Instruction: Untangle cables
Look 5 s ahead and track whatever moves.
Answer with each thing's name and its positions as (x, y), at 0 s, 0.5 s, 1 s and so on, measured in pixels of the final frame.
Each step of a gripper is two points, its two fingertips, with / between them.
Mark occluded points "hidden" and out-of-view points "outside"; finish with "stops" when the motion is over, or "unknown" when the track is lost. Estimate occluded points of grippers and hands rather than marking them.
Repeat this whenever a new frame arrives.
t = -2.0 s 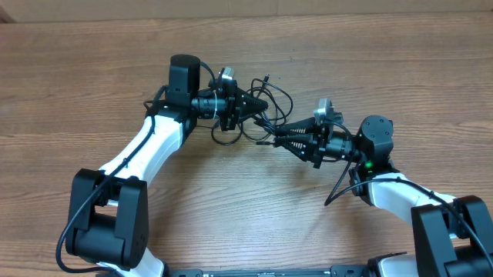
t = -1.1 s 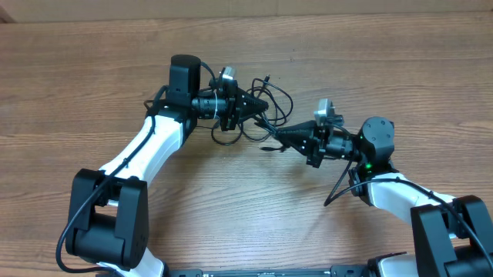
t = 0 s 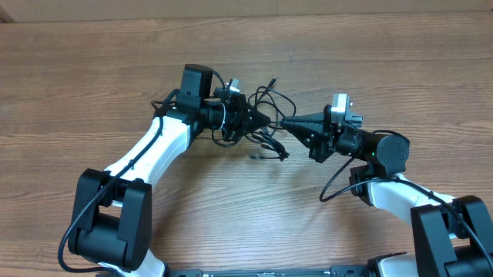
robot's left gripper: (270, 121)/(270, 121) (270, 122)/(270, 122) (260, 116)/(260, 116) (260, 116)/(260, 116) (261, 116)/(261, 116) (261, 116)/(261, 116) (260, 116)/(260, 116) (264, 118)/(265, 118) stops
robot's right gripper: (283, 120)/(283, 120) (279, 126)/(281, 118) (276, 136)/(281, 121) (276, 140)/(279, 129) (272, 143)/(273, 139) (272, 141)/(272, 141) (273, 134)/(273, 134) (273, 135)/(273, 133) (278, 143)/(282, 130) (276, 147)/(278, 137) (274, 143)/(274, 143)

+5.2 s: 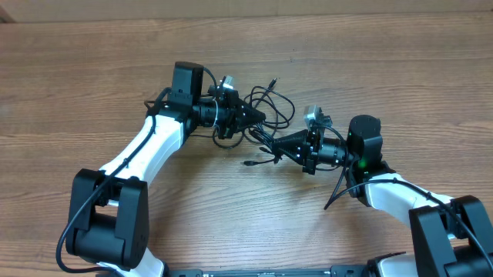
tangled black cables: (256, 121) (256, 120) (257, 120) (258, 122) (258, 125) (256, 123) (245, 117) (242, 115) (243, 116) stops
robot's left gripper: (264, 117)/(264, 117) (264, 117)/(264, 117) (266, 118)/(266, 117) (274, 122)/(274, 122) (275, 123)/(275, 123) (269, 120)/(269, 120) (246, 108)/(246, 108) (253, 111)/(253, 111) (253, 111)/(253, 111) (256, 112)/(256, 112) (260, 114)/(260, 114)
robot's right gripper: (274, 144)/(274, 144) (267, 144)/(267, 144) (263, 141)/(263, 141) (267, 125)/(267, 125) (271, 114)/(271, 114) (269, 118)/(278, 107) (265, 131)/(273, 119) (264, 142)/(270, 130) (264, 146)/(266, 139) (264, 144)/(265, 142) (261, 147)/(262, 145)

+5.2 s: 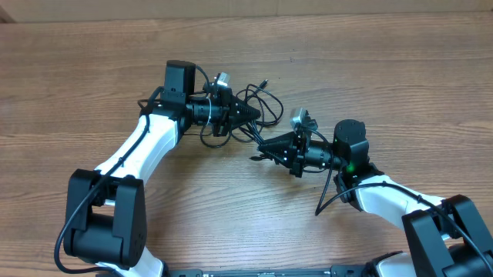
tangled black cables: (245, 119) (245, 119) (246, 120) (250, 123) (249, 118) (254, 107) (265, 93) (256, 87) (252, 98) (247, 100) (249, 104)
robot's left gripper: (260, 114)/(260, 114) (259, 113)/(259, 112) (266, 116)/(266, 116) (268, 118)/(268, 118) (259, 111)/(259, 111) (263, 59)/(263, 59) (269, 58)/(269, 58) (254, 60)/(254, 60) (252, 87)/(252, 87) (242, 86)/(242, 86) (249, 94)/(249, 94)
robot's right gripper: (261, 146)/(262, 146) (261, 136)/(261, 136) (260, 136)/(260, 136) (275, 122)/(275, 122) (260, 142)/(260, 142) (256, 148)/(256, 148) (258, 141)/(270, 127) (256, 143)/(264, 126) (255, 143)/(264, 124) (254, 144)/(263, 121) (271, 131)/(280, 112)

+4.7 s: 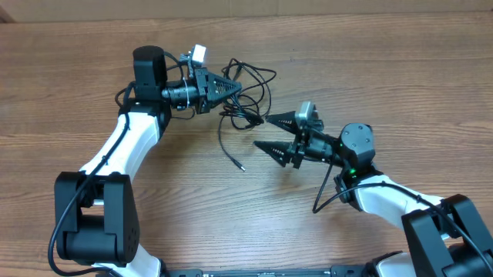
tangled black cables: (245, 100) (252, 107) (255, 109) (256, 110) (257, 112) (258, 114) (260, 116) (263, 119) (261, 120) (257, 115) (254, 112)
robot's left gripper: (241, 88)/(241, 88) (256, 97)/(256, 97) (261, 99)/(261, 99) (265, 101)/(265, 101) (266, 100)/(266, 100) (264, 102)/(264, 102) (264, 104)/(264, 104) (272, 108)/(272, 108) (262, 109)/(262, 109) (253, 97)/(253, 97) (257, 88)/(257, 88)
robot's right gripper: (259, 140)/(268, 118) (273, 131)/(282, 112) (272, 134)/(277, 122) (272, 136)/(275, 129) (270, 137)/(270, 137) (269, 133)/(269, 133) (270, 132)/(270, 132) (271, 130)/(271, 130) (278, 126)/(278, 126) (269, 144)/(269, 144) (266, 168)/(267, 131)

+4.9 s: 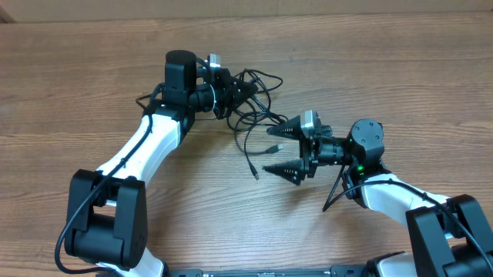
tangled black cables: (254, 112) (255, 112) (258, 115) (259, 117) (261, 119) (262, 120) (262, 121) (261, 122) (255, 118) (227, 96) (194, 69)
robot's left gripper: (256, 88)/(256, 88) (260, 92)/(261, 92) (263, 97)/(264, 97) (264, 98)/(264, 98) (274, 103)/(274, 103) (273, 102)/(273, 101) (271, 101)/(272, 101) (265, 100)/(265, 100) (259, 84)/(259, 84) (259, 61)/(259, 61) (200, 26)/(200, 26)
robot's right gripper: (266, 167)/(267, 132) (265, 160)/(270, 123) (274, 140)/(285, 113) (276, 138)/(284, 118) (277, 134)/(282, 124) (279, 131)/(279, 131) (279, 126)/(279, 126) (277, 135)/(277, 135) (275, 162)/(276, 129) (275, 161)/(277, 128) (274, 157)/(278, 125)

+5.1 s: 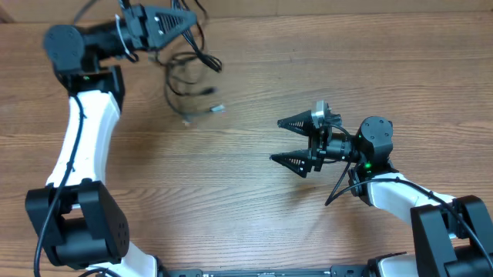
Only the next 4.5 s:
tangled black cables: (187, 64) (187, 64) (187, 77) (145, 86) (104, 96) (201, 109) (208, 110) stops
robot's left gripper: (195, 17)/(195, 17) outside (161, 62)/(161, 62) (97, 57)/(98, 57) (113, 52)/(114, 52) (199, 90)/(199, 90) (218, 89)/(247, 98) (233, 93)/(236, 94) (218, 89)/(249, 97) (204, 71)/(242, 78)
robot's right gripper: (274, 155)/(279, 123) (274, 153)/(279, 122) (273, 150)/(280, 120) (273, 145)/(283, 116) stops

